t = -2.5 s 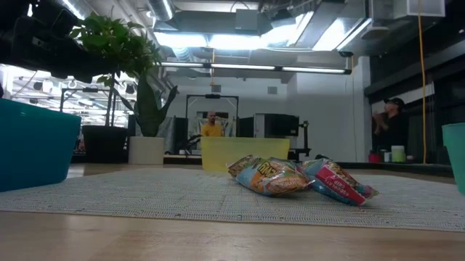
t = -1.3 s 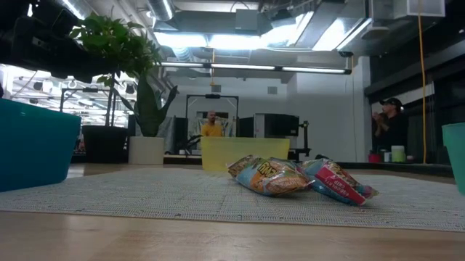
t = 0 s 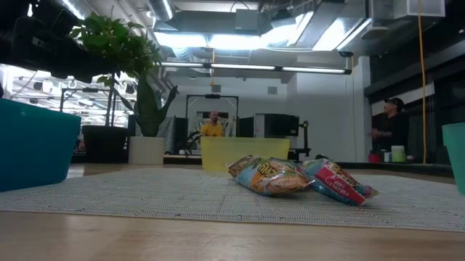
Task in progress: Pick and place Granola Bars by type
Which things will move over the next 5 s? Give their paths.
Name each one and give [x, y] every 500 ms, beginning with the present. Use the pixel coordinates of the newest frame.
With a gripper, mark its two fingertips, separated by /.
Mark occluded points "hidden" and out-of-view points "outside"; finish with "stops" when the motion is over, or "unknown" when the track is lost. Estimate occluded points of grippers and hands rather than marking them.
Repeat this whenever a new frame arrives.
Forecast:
robot's right gripper: outside outside outside outside outside outside [347, 16]/[313, 29] [345, 85]/[294, 82] [338, 145]/[287, 134] [344, 169]/[301, 161] [332, 170]/[311, 166]

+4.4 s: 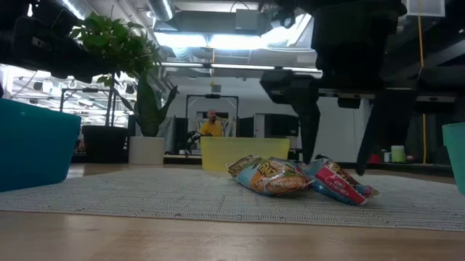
blue and red snack packet: [338, 181] [342, 183] [310, 157] [268, 55] [334, 15] hidden hidden hidden hidden hidden hidden
robot's right gripper: [344, 162]/[298, 154] [335, 171]/[309, 166] [303, 152]/[298, 151] [258, 58]/[255, 59] [338, 17]/[335, 19] outside outside outside outside outside outside

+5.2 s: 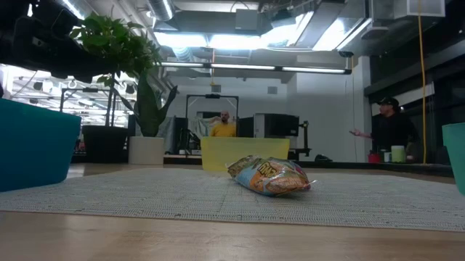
orange and light blue snack packet: [267, 176] [267, 176] [267, 176] [267, 176] [267, 176] [267, 176] [267, 176] [266, 177] [257, 179] [237, 140] [211, 46]
robot's right gripper: outside outside outside outside outside [265, 27]/[229, 31] [263, 110]/[227, 111] [260, 155]/[227, 154] [249, 174]/[220, 173] [242, 171]/[235, 171] [219, 67]/[215, 69]

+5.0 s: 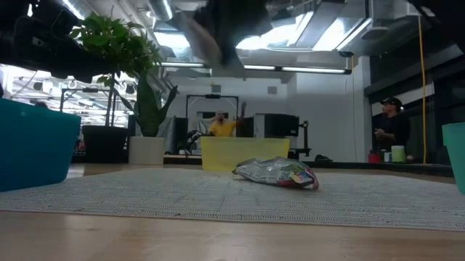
orange and light blue snack packet: [211, 46] [231, 37] [250, 29] [261, 31] [261, 53] [251, 90] [243, 115] [241, 127] [240, 139] [243, 157] [243, 161]
robot's right gripper: [219, 67]/[215, 69] [231, 20]/[230, 24] [260, 27]/[260, 29] [266, 39]/[266, 41] [266, 56]/[266, 58] [253, 95]/[253, 96] [243, 117]/[243, 117] [238, 134]/[239, 135] [242, 138]/[243, 139] [243, 137]/[246, 139] [245, 97]/[249, 100]

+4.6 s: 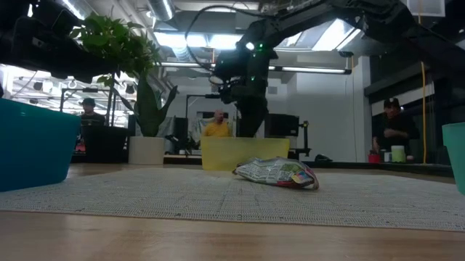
silver and red snack packet: [278, 173] [278, 173] [278, 173] [278, 173] [278, 173] [278, 173] [278, 173] [278, 173] [277, 170] [276, 145] [275, 44]
robot's right gripper: [243, 134]/[247, 137] [247, 85]/[250, 88] [288, 21]/[289, 30] outside [286, 23]/[290, 34] [256, 58]/[266, 72] [252, 111]/[278, 126] [241, 154]/[271, 164] [248, 165]/[269, 170] [259, 162]/[261, 163] [250, 44]/[251, 45]

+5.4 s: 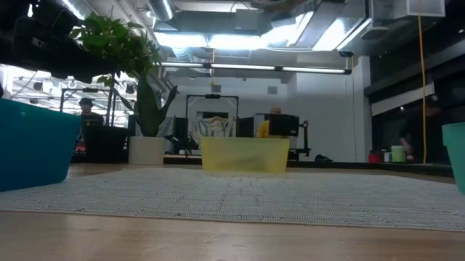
robot's right gripper: outside/[269, 1] outside outside outside outside outside outside outside outside [383, 16]/[383, 16] [368, 56]/[368, 56]

